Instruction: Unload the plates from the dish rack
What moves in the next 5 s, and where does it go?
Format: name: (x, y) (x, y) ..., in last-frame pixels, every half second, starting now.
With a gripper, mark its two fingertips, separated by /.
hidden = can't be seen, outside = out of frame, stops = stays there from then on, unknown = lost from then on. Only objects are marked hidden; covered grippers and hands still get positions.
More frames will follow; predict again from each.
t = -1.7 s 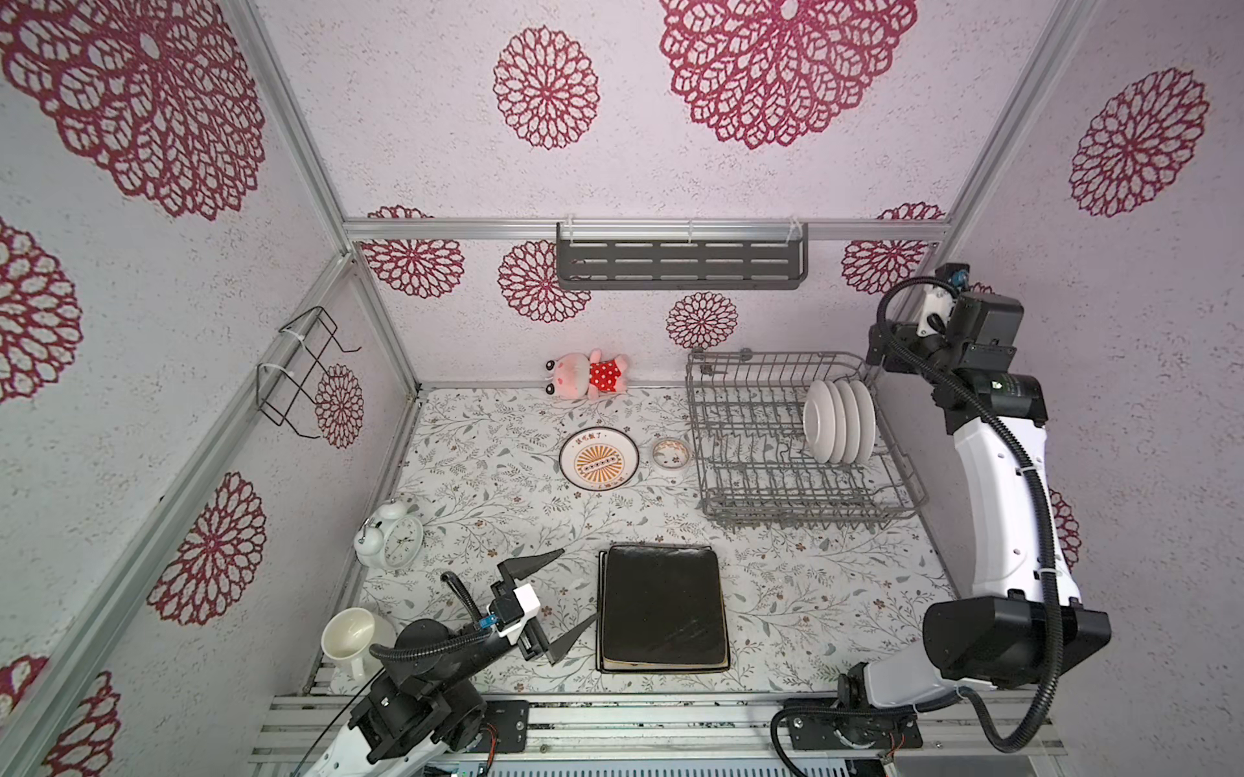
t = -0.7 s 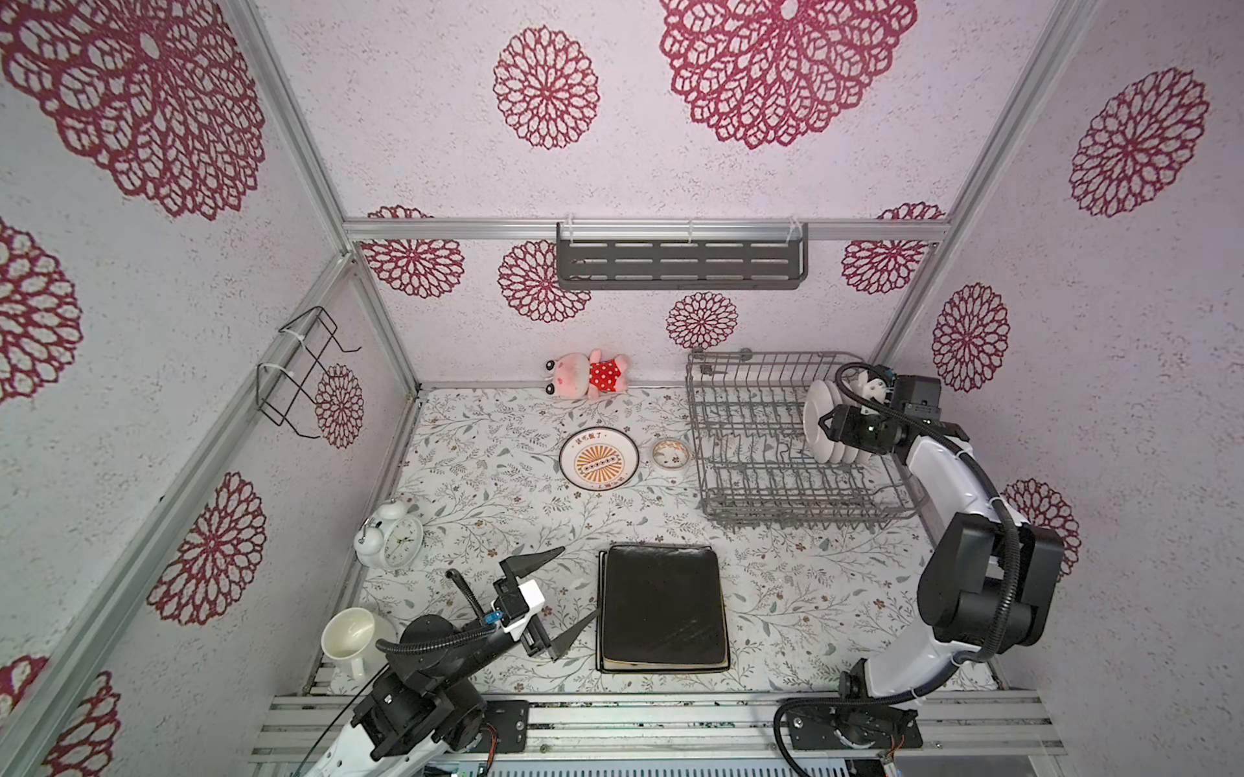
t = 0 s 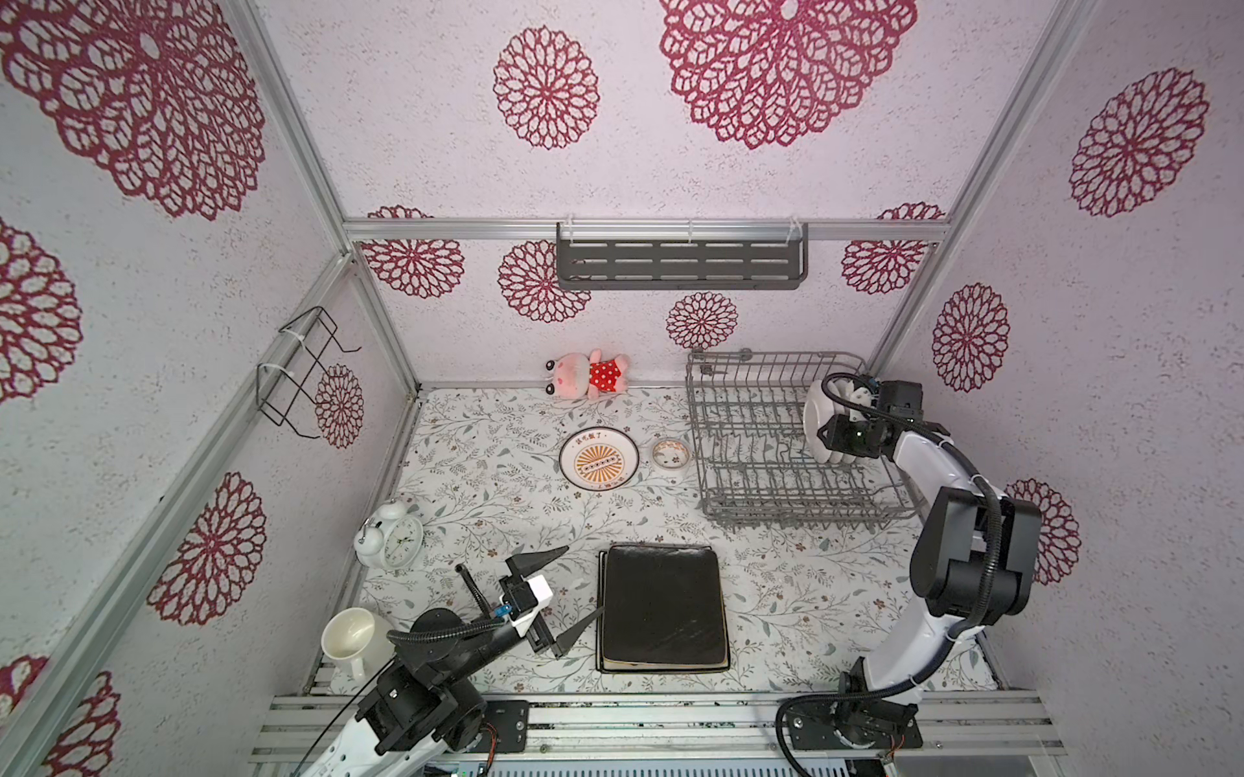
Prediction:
white plate with orange sunburst: (820, 422) (820, 419) (818, 416) (810, 406) (763, 399) (689, 394) (636, 408) (614, 444) (595, 451) stops
robot's right gripper: (820, 433)/(833, 436) (822, 423)/(828, 424) (812, 419)/(815, 419) (806, 414)/(808, 414) (767, 393)/(770, 392) (681, 401)/(683, 398) (637, 438)/(638, 436) (626, 466)/(626, 463) (610, 474)/(610, 471) stops

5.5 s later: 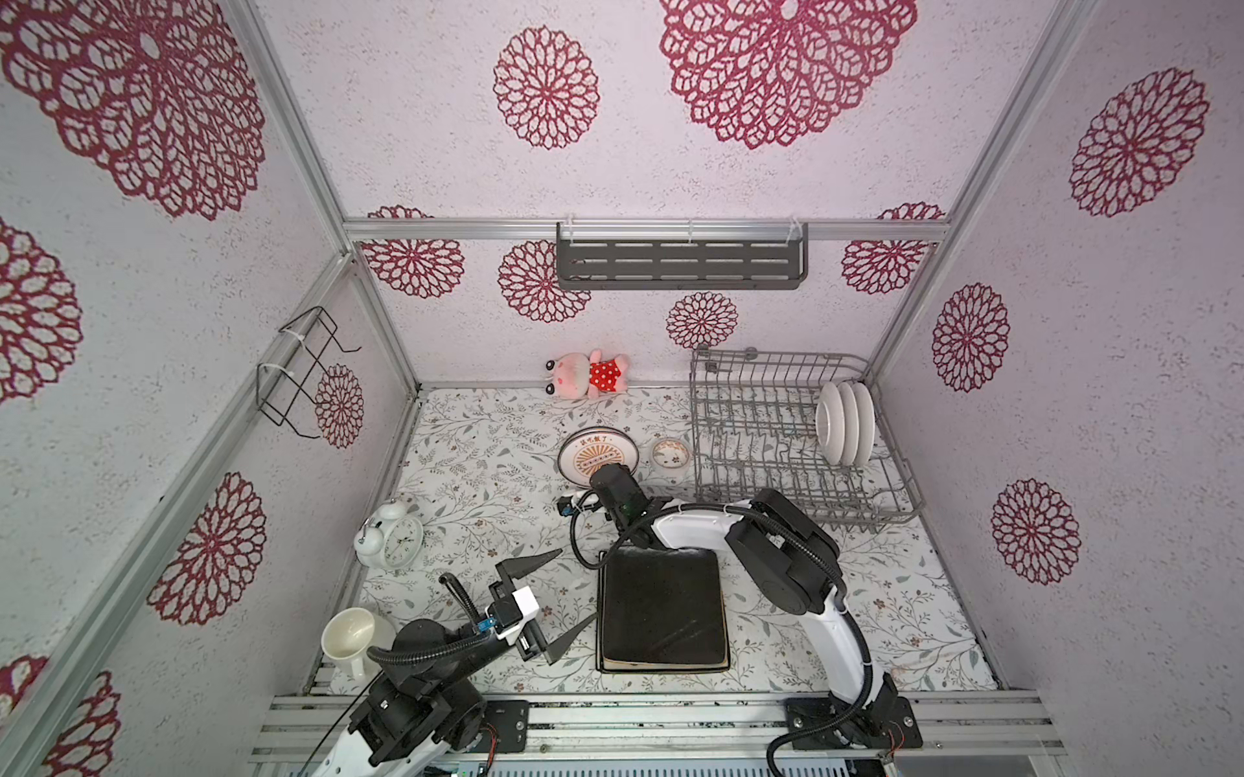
white plate with green rim: (832, 423) (832, 423) (832, 423) (832, 423) (832, 423) (832, 423) (832, 423) (831, 423) (830, 420) (829, 408) (755, 400)
robot's right gripper: (610, 482)/(607, 465) (613, 493)/(610, 463) (618, 489)/(621, 456) (775, 389)/(817, 374) (833, 412)/(861, 416) (826, 418)/(850, 423) (823, 424)/(846, 428) (832, 427)/(838, 428) (832, 424)/(835, 425) (826, 417)/(828, 417) (726, 400)/(728, 398)

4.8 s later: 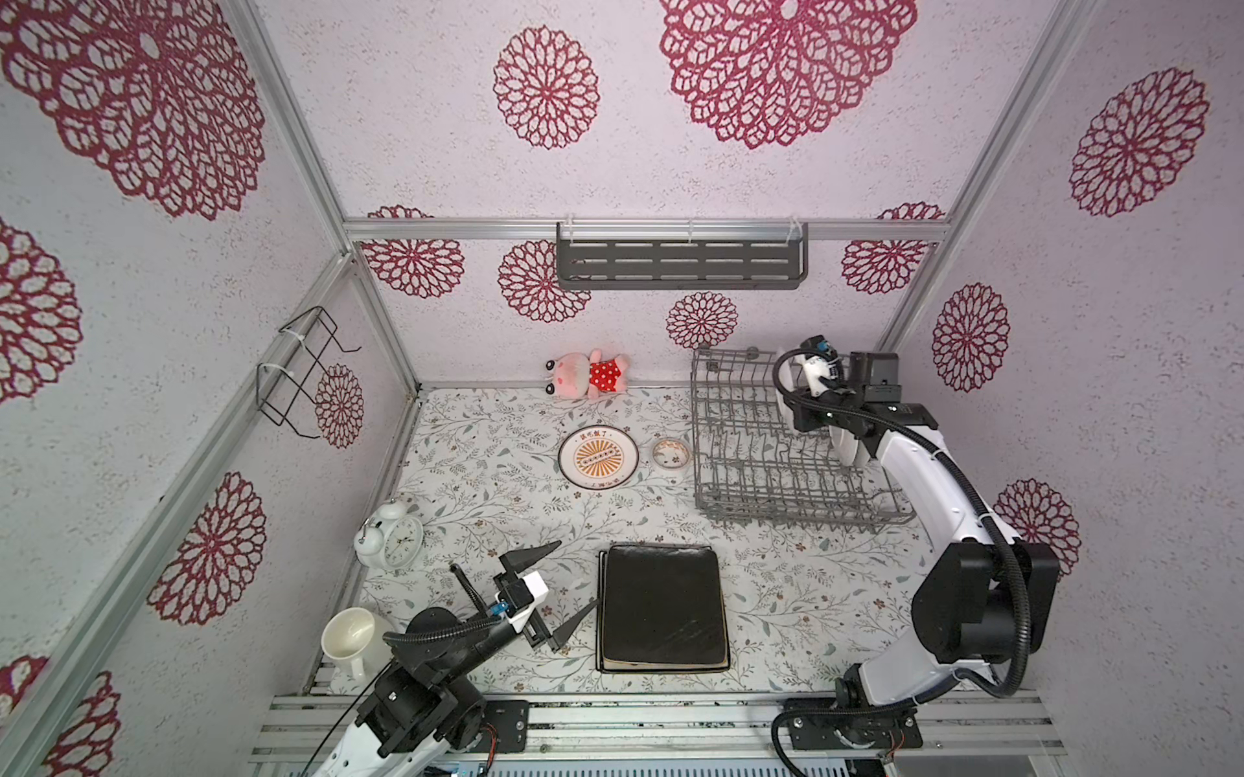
white plate with green rim: (803, 390) (682, 415) (608, 445) (603, 441) (593, 449) stops
robot's right gripper: (783, 399)/(785, 398) (654, 410)/(656, 408) (617, 464)/(617, 461) (608, 464)/(608, 462) (597, 473)/(596, 471) (598, 474)/(598, 472) (603, 480)/(602, 473) (600, 485)/(598, 472) (598, 485)/(595, 459) (592, 476)/(592, 441) (594, 487)/(596, 452)

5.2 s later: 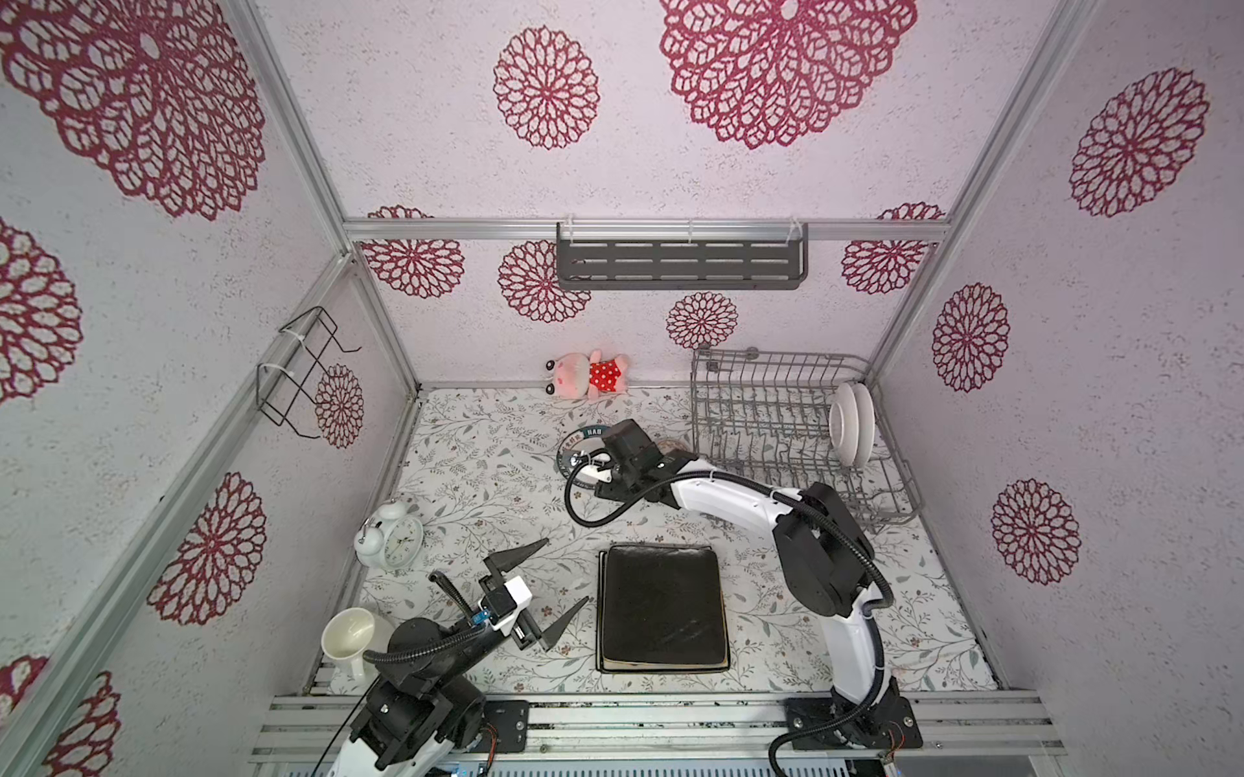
robot's right gripper: (602, 480)/(611, 447) (764, 395)/(800, 381) (836, 408)/(864, 413) (836, 421)/(864, 426) (836, 422)/(865, 427) (835, 425)/(859, 429) (838, 428)/(857, 430) (843, 424)/(854, 424) stops

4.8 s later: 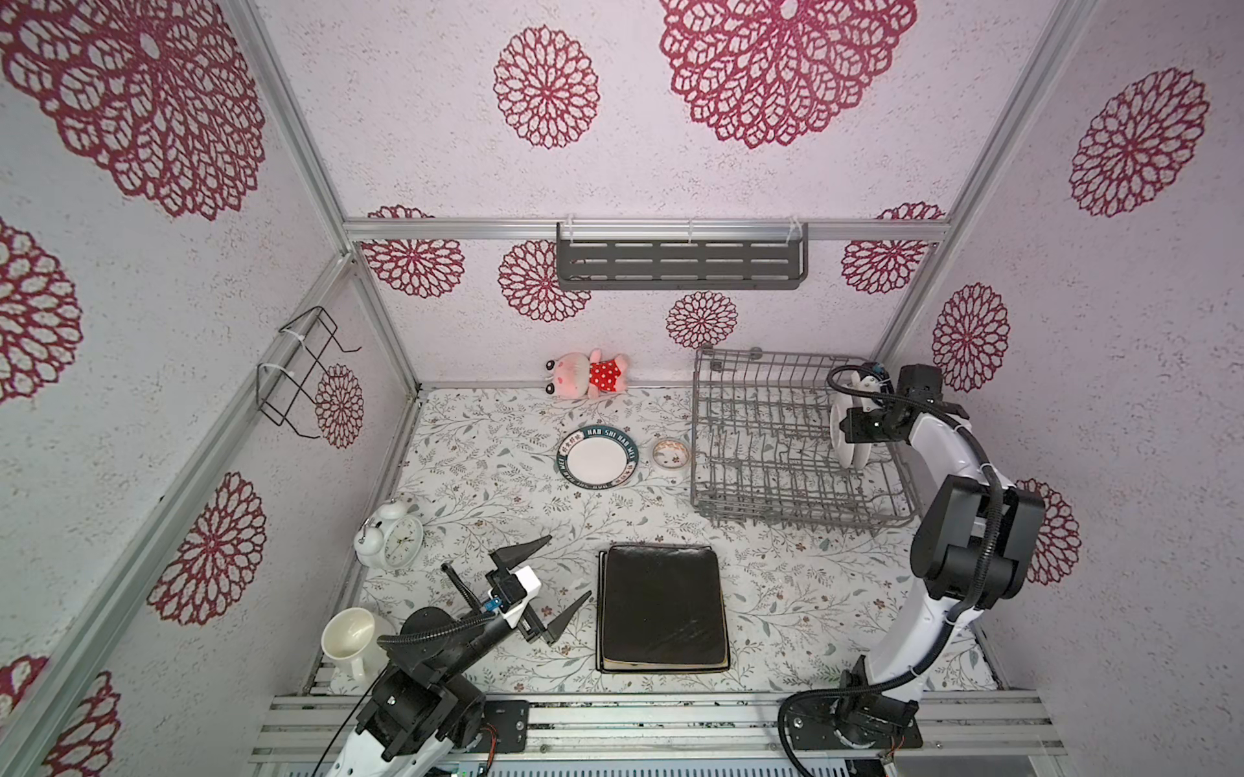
white plate with green rim: (844, 423) (842, 411) (840, 399) (739, 375) (628, 408) (605, 433) (593, 449) stops
robot's right gripper: (844, 425)/(847, 425) (847, 420)/(850, 420) (848, 407)/(850, 407) (739, 386)/(741, 385) (635, 432)/(636, 429) (605, 464)/(605, 461) (605, 468)/(605, 465) (607, 473)/(607, 470) stops

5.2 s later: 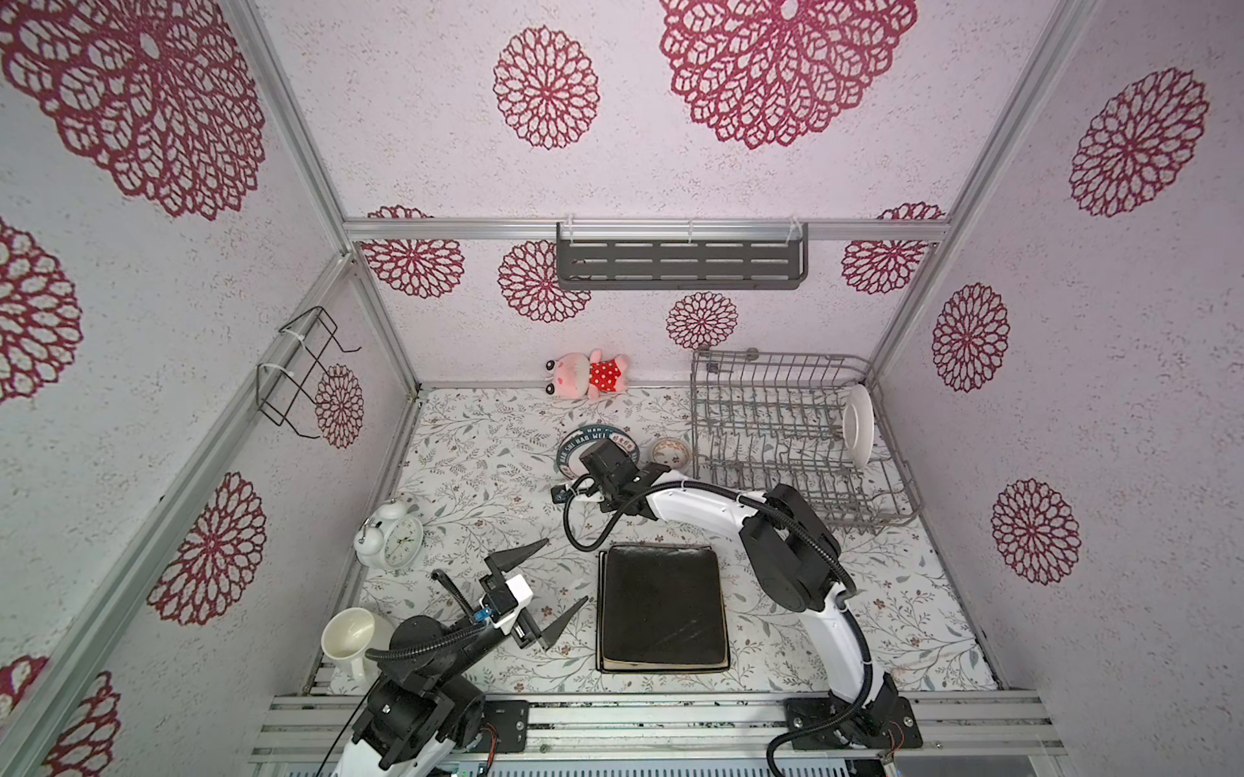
robot's right gripper: (606, 482)/(604, 468) (609, 485)/(607, 469) (608, 484)/(606, 468) (607, 484)/(605, 467) (608, 488)/(607, 470) (611, 483)/(611, 464) (699, 430)/(733, 394) (828, 401)/(870, 400) (862, 414)/(889, 422) (862, 428)/(882, 435) (859, 439)/(873, 444)

